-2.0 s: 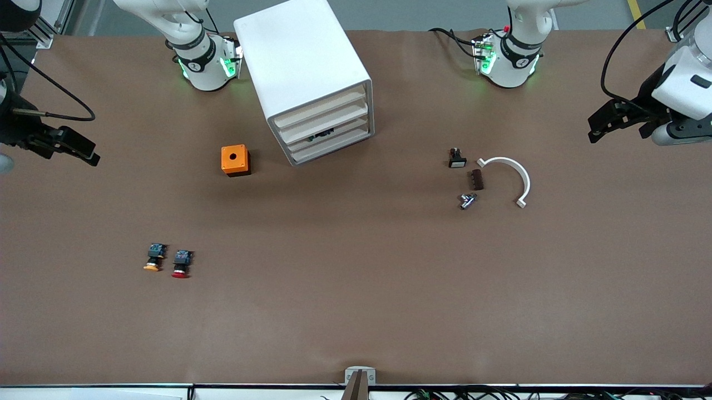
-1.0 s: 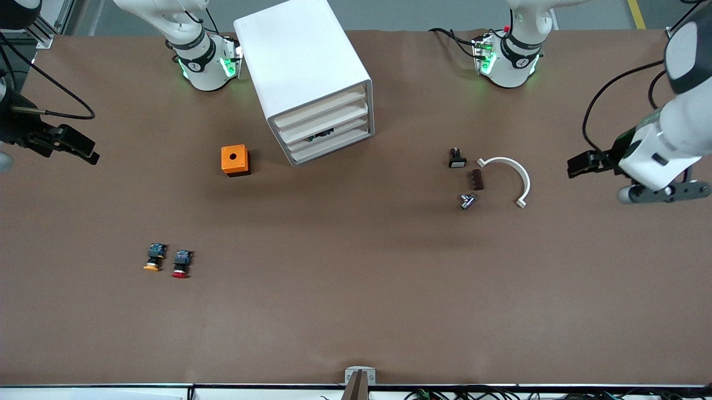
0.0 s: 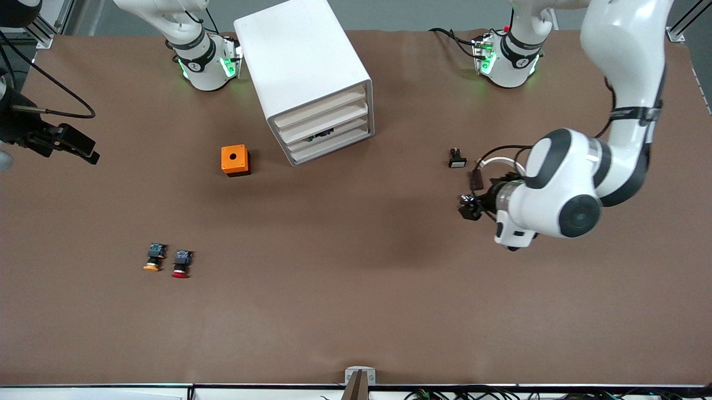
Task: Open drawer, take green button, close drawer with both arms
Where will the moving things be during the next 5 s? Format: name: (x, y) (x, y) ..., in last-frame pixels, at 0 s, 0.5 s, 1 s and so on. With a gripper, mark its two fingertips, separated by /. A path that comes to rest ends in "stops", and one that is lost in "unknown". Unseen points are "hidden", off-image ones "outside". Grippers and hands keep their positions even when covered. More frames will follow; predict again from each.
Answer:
white drawer: (320, 129) (320, 129) (320, 129) (320, 129) (320, 129) (320, 129) (328, 138) (333, 147) (335, 152) stops
green push button: (320, 134) (320, 134) (320, 134) (320, 134) (320, 134) (320, 134) (331, 151) (337, 164) (339, 171) (340, 178) (340, 178)
robot's left gripper: (463, 203)/(490, 182) (408, 187)/(425, 159) (376, 168)/(382, 141) (357, 147)/(355, 129) (347, 136)/(344, 123) (341, 123)/(340, 120) (353, 143)/(352, 141) (360, 159)/(359, 155) (377, 184)/(376, 163) (413, 218)/(410, 191) (421, 224)/(426, 193)
robot's right gripper: (53, 153)/(96, 160) (50, 155)/(93, 162) (52, 154)/(95, 161) (54, 153)/(97, 159) (58, 153)/(101, 160) (84, 151)/(123, 162) (144, 164)/(175, 182) (225, 167)/(249, 193) (298, 170)/(317, 196) (317, 161)/(336, 183) (330, 164)/(347, 185)

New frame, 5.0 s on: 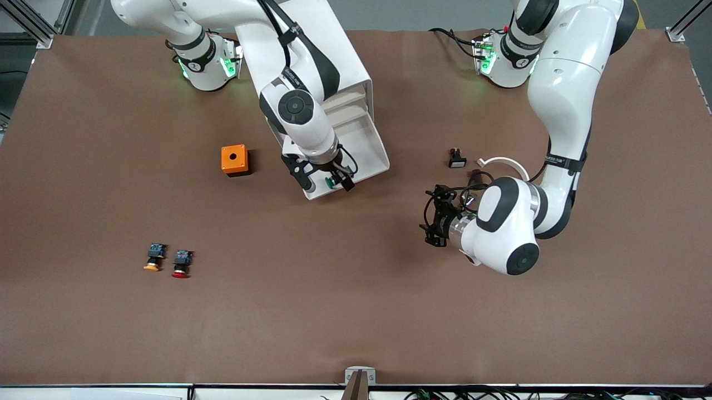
white drawer: (336, 156) (336, 156) (336, 156) (336, 156) (335, 153) (329, 144) (324, 134) (320, 129) stops
green push button: (340, 178) (340, 178) (338, 179) (288, 209) (247, 235) (228, 248) (210, 262) (202, 269) (207, 266) stops
robot's left gripper: (421, 224)/(427, 193) (415, 220)/(427, 190) (388, 217)/(409, 194) (381, 210)/(405, 191) (359, 203)/(387, 193) (341, 191)/(369, 184) (323, 167)/(350, 159) (311, 148)/(337, 140) (330, 181)/(356, 169) (396, 236)/(424, 219) (472, 250)/(503, 231)
robot's right gripper: (330, 165)/(347, 186) (337, 167)/(349, 181) (341, 169)/(348, 178) (309, 187)/(319, 196) (233, 227)/(247, 232) (193, 250)/(206, 253) (187, 263)/(200, 263) (197, 260)/(210, 261) (195, 259)/(215, 261) (176, 265)/(206, 267) (117, 246)/(153, 249)

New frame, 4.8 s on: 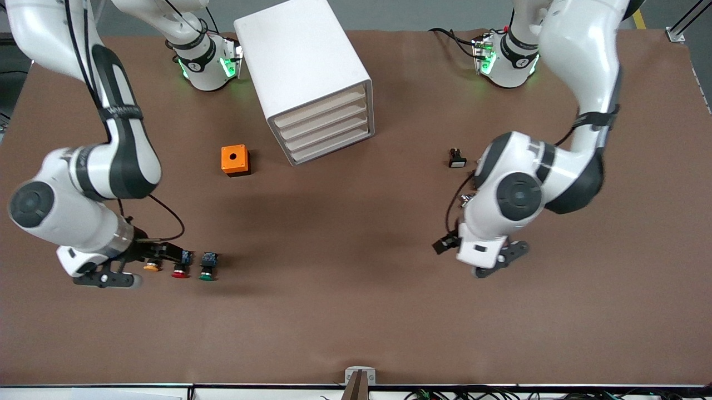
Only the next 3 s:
robot's left gripper: (445, 247)/(475, 230) (515, 249)/(547, 228) (577, 206)/(619, 191) (597, 168)/(644, 158) (583, 132)/(629, 125) (577, 130)/(622, 124) (577, 128)/(623, 122)
robot's right gripper: (142, 257)/(176, 259) (76, 226)/(118, 229) (35, 170)/(82, 174) (31, 147)/(78, 152) (27, 146)/(74, 151) (19, 145)/(67, 150) (20, 145)/(68, 150)

